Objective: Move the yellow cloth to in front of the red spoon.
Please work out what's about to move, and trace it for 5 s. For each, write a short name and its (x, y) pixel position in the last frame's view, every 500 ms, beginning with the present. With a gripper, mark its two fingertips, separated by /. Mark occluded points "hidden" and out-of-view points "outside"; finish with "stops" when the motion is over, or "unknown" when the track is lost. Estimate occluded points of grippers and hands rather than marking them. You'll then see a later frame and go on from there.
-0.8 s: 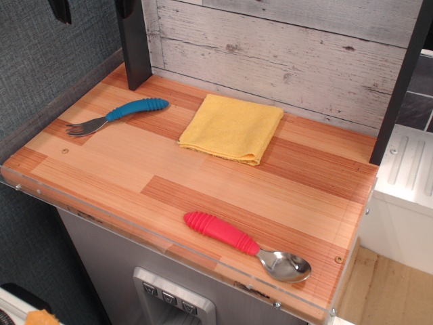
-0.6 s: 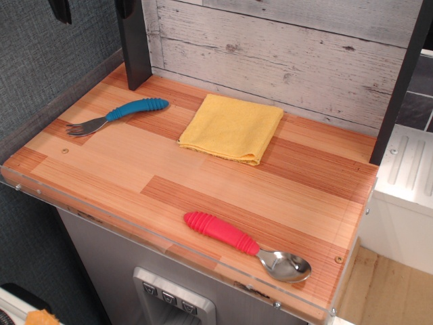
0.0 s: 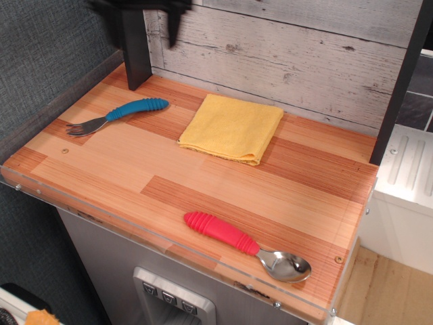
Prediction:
yellow cloth: (232, 129) (232, 129) (232, 129) (232, 129) (234, 135) (249, 152) (274, 173) (293, 190) (304, 200) (306, 201) (305, 192)
black robot gripper: (118, 47)/(171, 47) (190, 87)/(231, 89) (221, 112)/(234, 113) (229, 127)/(236, 128) (233, 136)/(240, 137) (248, 153)/(255, 153) (273, 172)/(281, 174) (293, 188)/(301, 190) (304, 198)/(312, 200) (302, 191)/(311, 193) (286, 163)/(322, 172)

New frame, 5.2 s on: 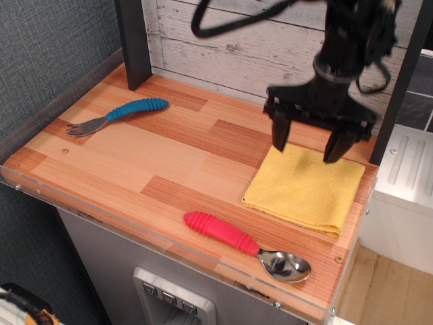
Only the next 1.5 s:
black robot gripper: (279, 150)/(328, 162) (263, 127)/(318, 140) (216, 98)/(275, 110) (141, 96)/(205, 109)

